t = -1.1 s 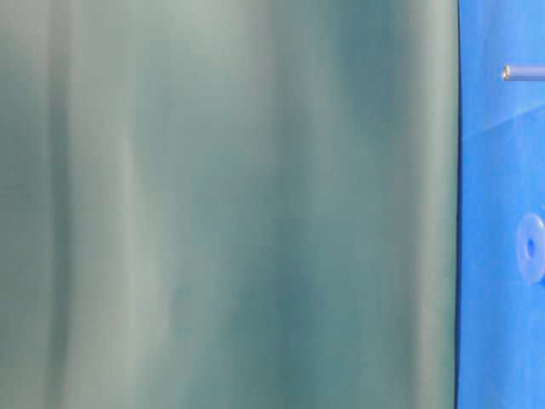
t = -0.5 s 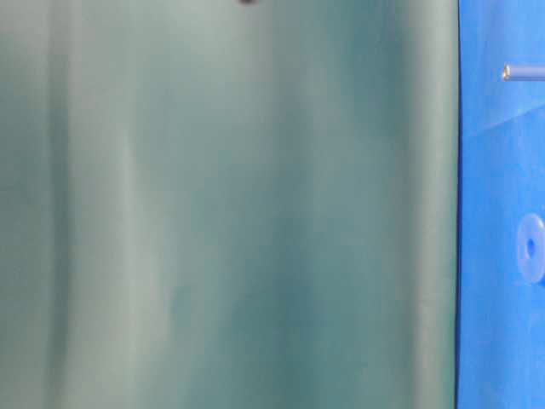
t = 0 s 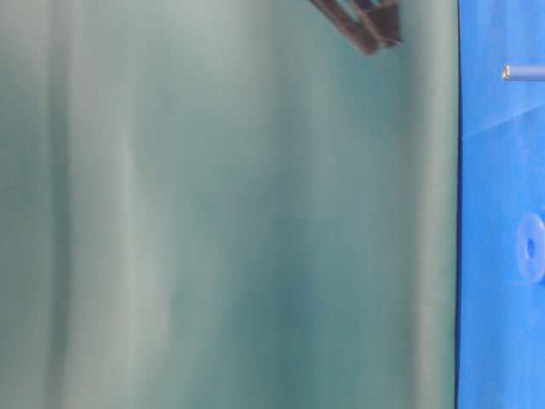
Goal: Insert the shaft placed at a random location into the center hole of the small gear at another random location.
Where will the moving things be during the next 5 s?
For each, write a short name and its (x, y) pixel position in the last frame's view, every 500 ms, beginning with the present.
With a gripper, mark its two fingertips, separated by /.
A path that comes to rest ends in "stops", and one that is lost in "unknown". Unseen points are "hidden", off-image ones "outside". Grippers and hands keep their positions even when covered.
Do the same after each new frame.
light blue shaft: (535, 73) (535, 73) (535, 73) (520, 77) (480, 85) (455, 101) (457, 167) (460, 248) (474, 253) (498, 251) (457, 255)
black robot gripper: (394, 44)/(371, 53) (483, 75)/(455, 72) (521, 83)/(495, 78) (502, 85)/(488, 83) (456, 91)/(447, 90) (429, 108)/(424, 105) (432, 175)/(427, 171) (433, 256)/(428, 252) (446, 262)/(441, 258) (470, 263)/(465, 258) (429, 263)/(425, 259)

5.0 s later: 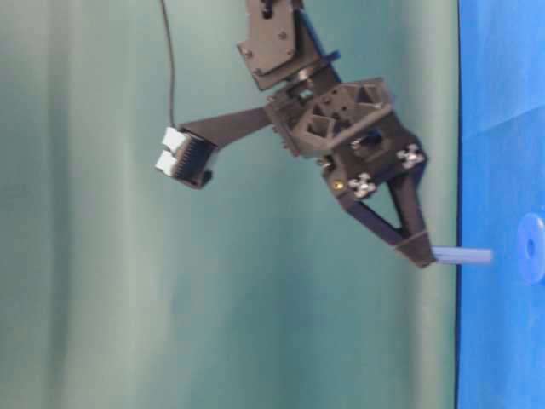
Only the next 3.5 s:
light blue shaft: (456, 255) (462, 253) (510, 248) (524, 250) (539, 253) stops
black robot gripper: (428, 263)/(424, 259) (435, 261)/(430, 257) (484, 259)/(478, 254) (504, 262)/(498, 257) (524, 265)/(519, 259) (523, 266)/(498, 255) (472, 271)/(449, 257) (390, 269)/(376, 256)

